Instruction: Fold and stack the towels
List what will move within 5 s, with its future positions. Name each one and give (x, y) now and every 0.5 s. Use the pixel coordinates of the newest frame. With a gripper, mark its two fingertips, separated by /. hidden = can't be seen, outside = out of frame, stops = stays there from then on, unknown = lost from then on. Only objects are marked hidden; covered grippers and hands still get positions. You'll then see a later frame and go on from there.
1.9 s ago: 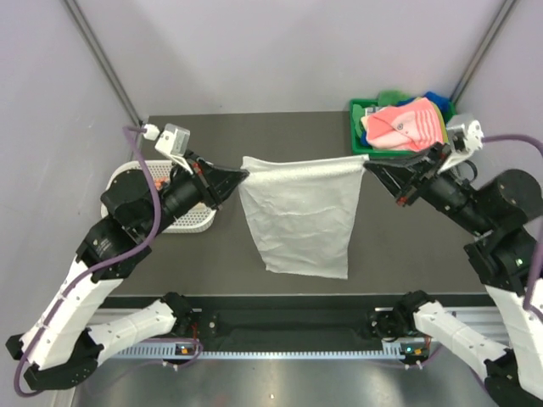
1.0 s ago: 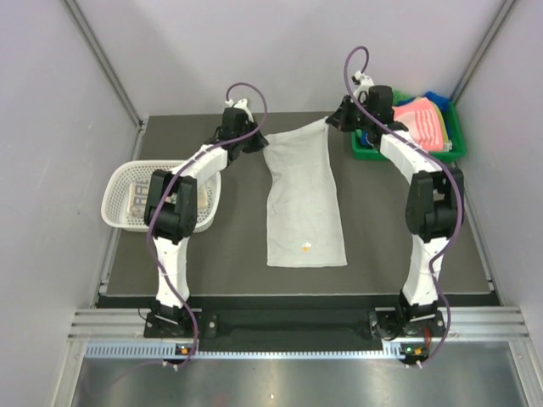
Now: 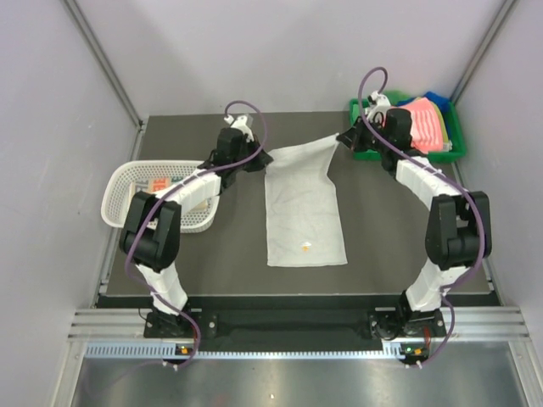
light grey towel: (304, 207) (304, 214) (304, 226) (304, 226) (304, 226) (304, 226) (304, 226) (304, 227) (304, 227) (304, 223) (304, 214)
robot's left gripper: (271, 159)/(271, 159) (272, 175)/(272, 175) (266, 221)/(272, 221) (259, 210)/(270, 207) (255, 237)/(268, 231) (260, 237)/(271, 232) (267, 237)/(267, 236) (267, 237)/(267, 237) (266, 237)/(266, 237) (272, 196)/(273, 196) (268, 168)/(268, 167)
robot's right gripper: (338, 137)/(339, 137) (341, 156)/(343, 156) (340, 204)/(345, 203) (332, 207)/(339, 208) (333, 218)/(339, 218) (332, 224)/(338, 224) (333, 227)/(339, 227) (332, 230)/(338, 230) (335, 229)/(335, 229) (336, 179)/(337, 178) (336, 149)/(337, 148)

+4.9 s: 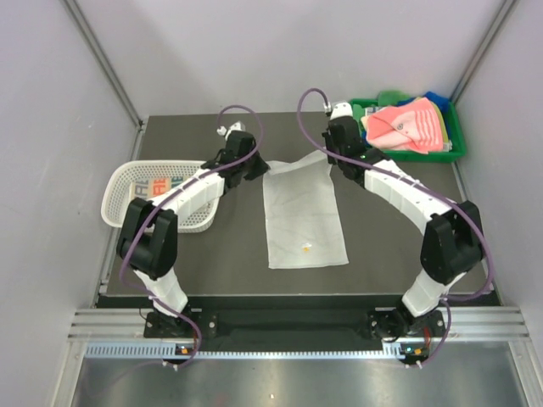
light grey towel: (304, 214) (304, 218) (304, 222) (304, 226) (304, 229) (304, 230) stops
robot's left gripper: (268, 168)/(268, 168) (270, 177)/(270, 177) (270, 189)/(270, 189) (270, 223)/(270, 223) (272, 237)/(272, 237) (272, 247)/(273, 247) (270, 253)/(271, 253) (270, 261)/(270, 261) (262, 257)/(270, 255) (281, 246)/(286, 244) (277, 248)/(281, 246)
robot's right gripper: (336, 149)/(336, 149) (339, 159)/(340, 159) (339, 164)/(340, 164) (338, 215)/(338, 215) (337, 233)/(338, 233) (341, 246)/(342, 246) (340, 248)/(341, 248) (343, 255)/(343, 255) (343, 255)/(351, 255) (334, 246)/(344, 246) (332, 255)/(339, 255)

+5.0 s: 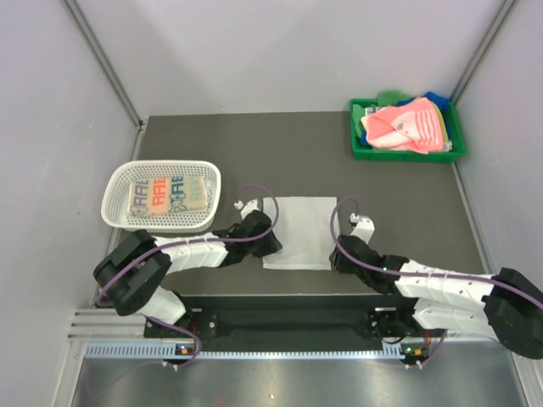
robot's left gripper: (276, 248)/(281, 246) (293, 218)/(297, 217) (287, 212)/(289, 211) (288, 210)/(290, 209) (278, 203)/(281, 201) (269, 199)/(272, 198) (262, 196)/(268, 195) (260, 198)/(271, 197) (262, 200)/(271, 199) (264, 197)/(272, 196) (267, 197)/(268, 196)
robot's right gripper: (332, 256)/(339, 257) (323, 215)/(331, 216) (301, 201)/(304, 202) (324, 199)/(326, 201) (329, 198)/(331, 199) (330, 197)/(332, 198) (331, 190)/(335, 192) (338, 184)/(345, 186) (333, 199)/(341, 201) (332, 197)/(337, 198) (334, 197)/(334, 197)

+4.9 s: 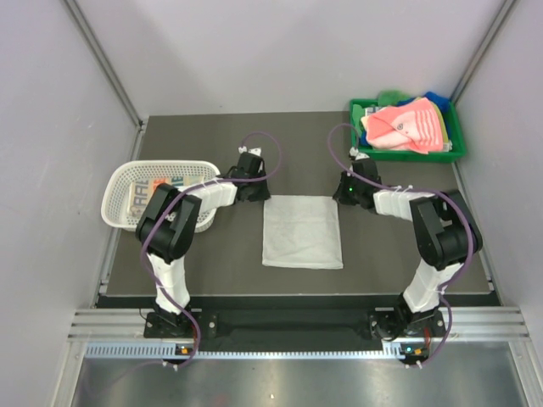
light grey towel: (302, 232) (300, 218) (298, 210) (297, 214) (297, 218) stops
robot's left gripper: (267, 197)/(269, 196) (266, 185)/(266, 185) (267, 171)/(268, 171) (265, 184)/(266, 184) (261, 203)/(264, 203) (257, 204)/(265, 203) (259, 215)/(264, 214) (259, 217)/(263, 216) (256, 219)/(263, 218) (257, 221)/(263, 219) (261, 215)/(262, 214)
robot's right gripper: (334, 197)/(334, 197) (334, 183)/(334, 183) (334, 172)/(334, 172) (338, 191)/(339, 191) (333, 211)/(337, 211) (334, 209)/(341, 210) (333, 217)/(337, 217) (332, 222)/(336, 223) (333, 220)/(338, 221) (330, 224)/(336, 226) (332, 223)/(333, 224)

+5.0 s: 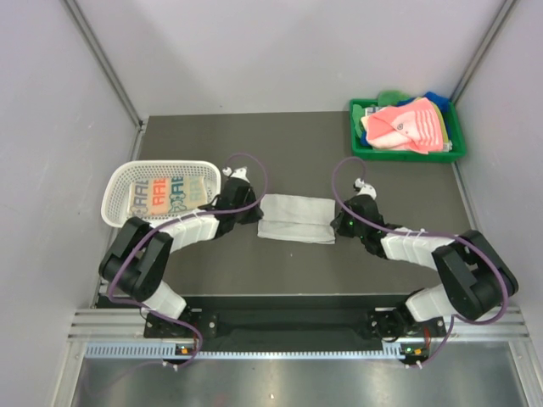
robot's left gripper: (262, 214)/(262, 214) (262, 212)/(262, 212) (263, 213)/(263, 213) (263, 212)/(263, 212) (261, 210)/(261, 210) (259, 219)/(259, 219) (257, 232)/(257, 232) (253, 232)/(261, 231) (252, 212)/(270, 209) (252, 225)/(270, 222) (264, 221)/(276, 218)
robot's right gripper: (332, 223)/(333, 223) (332, 220)/(336, 220) (330, 218)/(336, 218) (333, 218)/(333, 218) (335, 211)/(335, 211) (335, 223)/(335, 223) (336, 233)/(336, 233) (335, 234)/(343, 235) (326, 208)/(331, 209) (319, 223)/(324, 224) (324, 222)/(328, 222)

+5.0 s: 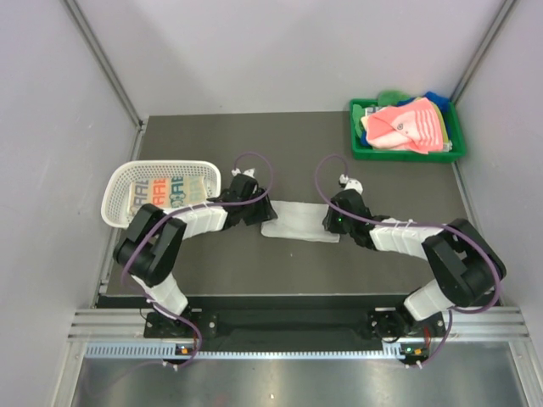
light grey towel: (300, 221) (303, 220) (285, 215) (250, 198) (211, 184) (190, 182) (180, 191) (176, 193) stops
robot's left gripper: (265, 221)/(276, 218) (275, 218)/(275, 218) (254, 212)/(254, 212) (223, 182)/(223, 182) (169, 180)/(169, 180) (155, 187)/(155, 187) (143, 201)/(158, 194) (128, 196)/(144, 184) (170, 183)/(188, 173) (249, 197)/(269, 198) (252, 203)/(272, 206)
robot's right gripper: (325, 221)/(329, 222) (324, 219)/(332, 220) (325, 201)/(341, 202) (329, 226)/(344, 225) (328, 239)/(343, 236) (327, 239)/(342, 237) (326, 242)/(340, 240) (324, 243)/(338, 240) (324, 226)/(342, 224) (359, 117)/(378, 123) (388, 123)/(404, 130)

